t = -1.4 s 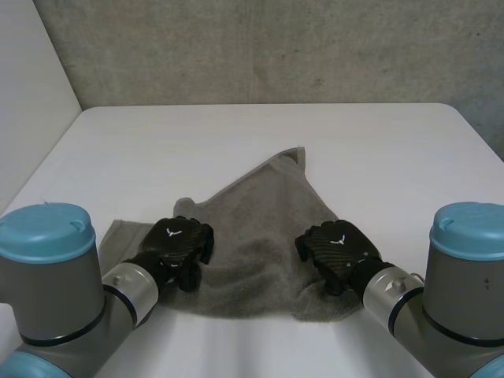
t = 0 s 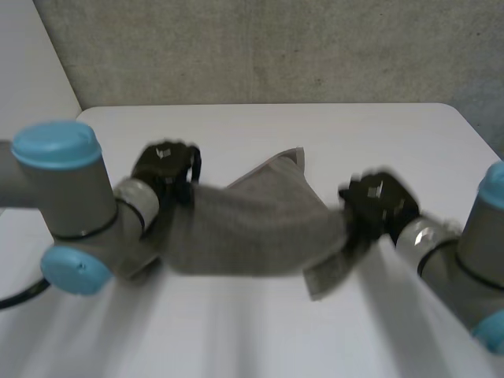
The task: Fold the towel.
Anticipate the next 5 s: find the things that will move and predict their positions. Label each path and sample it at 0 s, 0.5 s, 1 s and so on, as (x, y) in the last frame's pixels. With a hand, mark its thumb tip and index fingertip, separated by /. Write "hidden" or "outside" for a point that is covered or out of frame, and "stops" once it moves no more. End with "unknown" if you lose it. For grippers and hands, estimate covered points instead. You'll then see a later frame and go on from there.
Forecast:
gray towel: (250, 224) (250, 234) (249, 243) (248, 248) (248, 248) (248, 248) (248, 247) (260, 240) (272, 234) (246, 87) (255, 151)
left robot hand: (187, 198)/(194, 181) (179, 198)/(186, 181) (170, 197)/(178, 180) (167, 221)/(180, 198) (171, 292)/(201, 250) (177, 341)/(210, 287) (173, 310)/(197, 269) (173, 275)/(193, 245) (173, 240)/(188, 220) (129, 71)/(137, 54) (122, 165)/(128, 140)
right robot hand: (354, 228)/(345, 203) (350, 216)/(336, 191) (345, 203)/(327, 180) (343, 200)/(321, 176) (346, 210)/(324, 184) (344, 217)/(322, 191) (342, 216)/(321, 190) (346, 197)/(324, 173) (349, 178)/(328, 155) (360, 86)/(342, 54) (342, 191)/(322, 167)

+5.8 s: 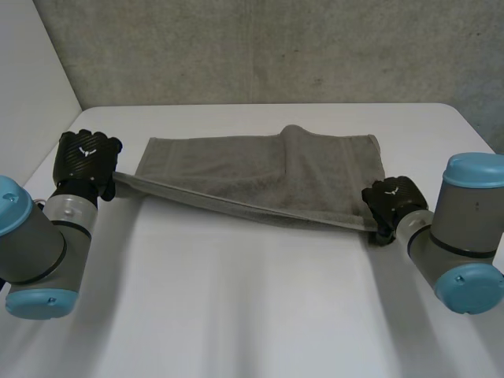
gray towel: (260, 180) (261, 165) (264, 181) (267, 210) (269, 198) (270, 203) (271, 202) (271, 202) (279, 202) (317, 206) (291, 209)
left robot hand: (109, 194)/(115, 164) (102, 183)/(108, 156) (87, 183)/(99, 151) (129, 198)/(140, 174) (144, 175)/(152, 144) (147, 186)/(158, 119) (138, 185)/(149, 111) (139, 188)/(149, 111) (143, 197)/(154, 121) (143, 194)/(150, 117) (137, 186)/(142, 106)
right robot hand: (376, 238)/(369, 206) (407, 180)/(404, 153) (447, 163)/(420, 135) (404, 181)/(382, 164) (385, 177)/(366, 154) (390, 183)/(365, 139) (426, 172)/(403, 119) (450, 191)/(425, 149) (425, 232)/(408, 199) (472, 216)/(457, 189) (295, 239)/(271, 214)

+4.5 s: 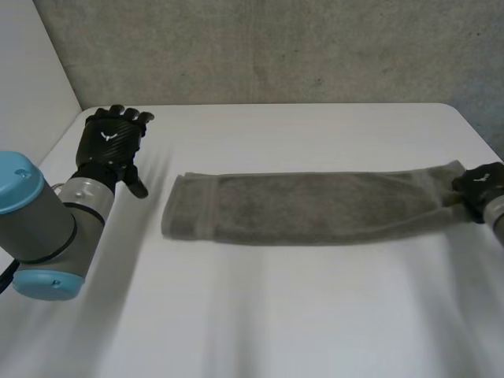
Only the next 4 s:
gray towel: (317, 206) (291, 209) (280, 211) (280, 212) (283, 212) (277, 214) (268, 223) stops
left robot hand: (143, 194)/(150, 117) (137, 186)/(142, 106) (160, 182)/(170, 98) (229, 215)/(245, 136) (226, 234)/(237, 160) (200, 230)/(206, 155) (188, 206)/(191, 128) (187, 188)/(190, 104) (188, 172)/(190, 82)
right robot hand: (472, 216)/(457, 189) (295, 239)/(271, 214) (255, 225)/(218, 186) (340, 239)/(310, 190) (365, 235)/(349, 204) (291, 214)/(272, 188) (286, 213)/(251, 166) (325, 185)/(298, 123) (368, 149)/(357, 74)

